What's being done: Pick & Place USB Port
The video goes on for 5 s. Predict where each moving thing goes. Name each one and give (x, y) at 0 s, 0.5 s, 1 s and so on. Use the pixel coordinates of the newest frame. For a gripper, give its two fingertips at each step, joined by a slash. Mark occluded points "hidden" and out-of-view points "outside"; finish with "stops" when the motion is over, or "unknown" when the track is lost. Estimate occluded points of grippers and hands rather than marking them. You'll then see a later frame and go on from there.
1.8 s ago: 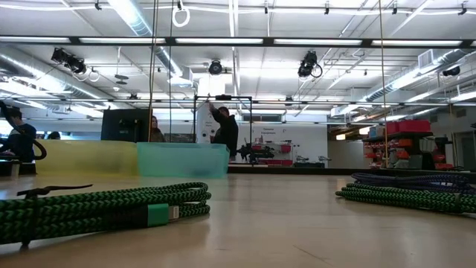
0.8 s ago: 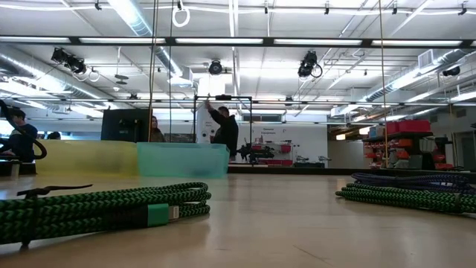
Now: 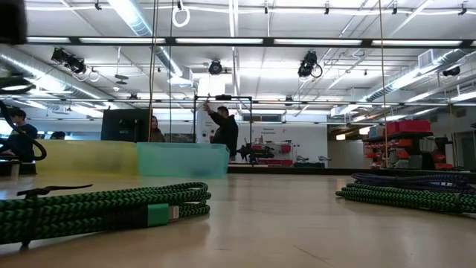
green braided USB cable: hidden (95, 84) (151, 90) (171, 102) (187, 112) hidden hidden hidden hidden hidden hidden
purple braided USB cable: (415, 182) (415, 182) (415, 182) (415, 182) (415, 182) (415, 182) (415, 182) (415, 182) (415, 182) (402, 174) (381, 160)
robot's left gripper: outside (121, 70)/(121, 69) (162, 76)/(163, 76) (185, 82)/(185, 82) (192, 107)/(192, 107) (189, 117)/(191, 115) (188, 114)/(193, 107) (195, 73)/(191, 59) (201, 68)/(196, 50) stops
robot's right gripper: outside outside outside outside outside outside outside (298, 81)/(306, 85) (368, 146)/(377, 148) (385, 170)/(395, 171) (395, 195)/(405, 195)

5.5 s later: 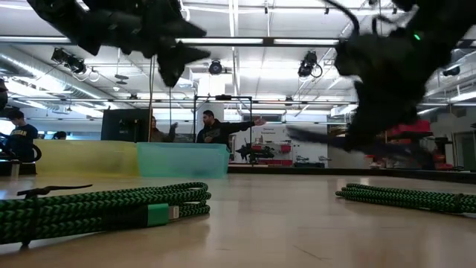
purple braided USB cable: (360, 146) (307, 66) (262, 3) (252, 5) (252, 7) (238, 20) (219, 37) hidden hidden hidden hidden
robot's left gripper: (208, 54)/(204, 36) outside outside outside outside outside (212, 52)/(213, 52) (187, 121)/(189, 120) (199, 130)/(203, 126) (200, 115)/(206, 105) (184, 42)/(178, 23)
robot's right gripper: (346, 149)/(347, 150) outside outside outside outside outside outside outside outside outside (292, 48)/(293, 63)

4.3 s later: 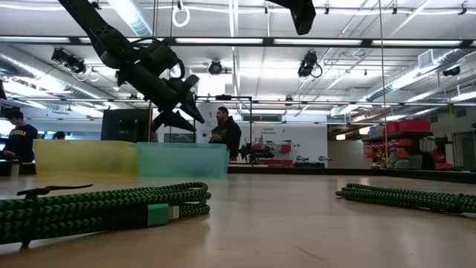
green braided USB cable: (411, 199) (411, 199) (411, 199) (411, 199) (411, 199) (411, 199) (407, 199) (372, 152) (321, 74) hidden hidden
robot's left gripper: (196, 130)/(203, 123) (196, 66)/(194, 51) (160, 30)/(150, 6) (134, 32)/(118, 6) (134, 24)/outside (133, 23)/outside (133, 24)/outside (133, 24)/outside outside outside outside
robot's right gripper: outside (263, 33)/(266, 49) (340, 45)/(340, 60) (392, 115)/(392, 118) (434, 137)/(432, 140) (435, 156)/(430, 165) (452, 208)/(446, 211) (441, 221)/(440, 221) outside outside outside

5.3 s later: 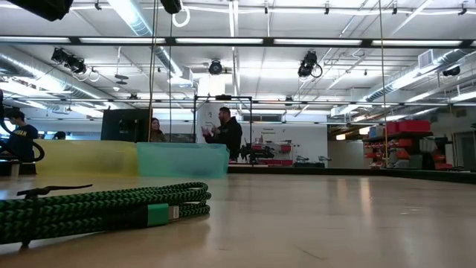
green braided USB cable: hidden (195, 57) (186, 89) (184, 128) hidden hidden hidden hidden hidden hidden hidden
robot's left gripper: outside (201, 25)/(201, 24) (193, 82)/(194, 82) (186, 128)/(186, 127) (195, 121)/(203, 110) (103, 92)/(99, 73) outside outside outside outside outside

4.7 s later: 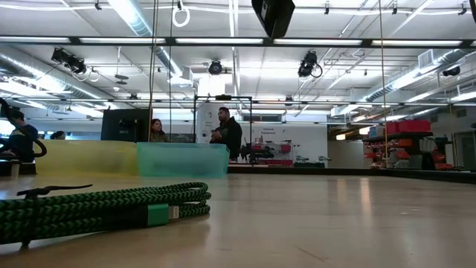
black cable: hidden hidden hidden hidden hidden hidden (92, 69) (104, 87) (115, 107) (121, 121) hidden
robot's left gripper: outside outside outside outside outside (112, 30)/(113, 29) (98, 70)/(100, 70) (113, 91)/(115, 91) (110, 105)/(112, 106) (115, 126)/(118, 127) (125, 121)/(136, 119)

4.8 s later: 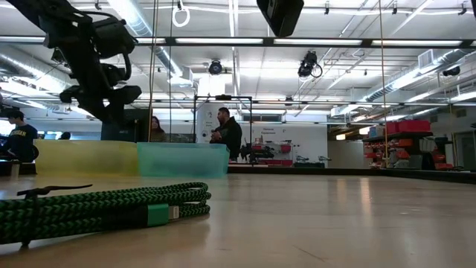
green braided USB cable: (100, 212) (100, 212) (100, 212) (100, 212) (100, 212) (100, 212) (107, 198) (116, 180) (125, 163) hidden hidden
robot's left gripper: (111, 124)/(122, 125) (145, 95)/(150, 82) (98, 81)/(93, 59) (81, 70)/(63, 41) (94, 67)/(78, 41) (94, 67)/(77, 41) (94, 67)/(77, 43) (94, 67)/(77, 43) (94, 67)/(77, 43) (111, 60)/(97, 39) outside
robot's right gripper: outside outside outside outside/(121, 32) (67, 95)/(92, 113) (92, 140)/(111, 149) (109, 203)/(125, 199) (151, 218)/(160, 210) (162, 193)/(163, 193) (214, 44)/(214, 44) outside

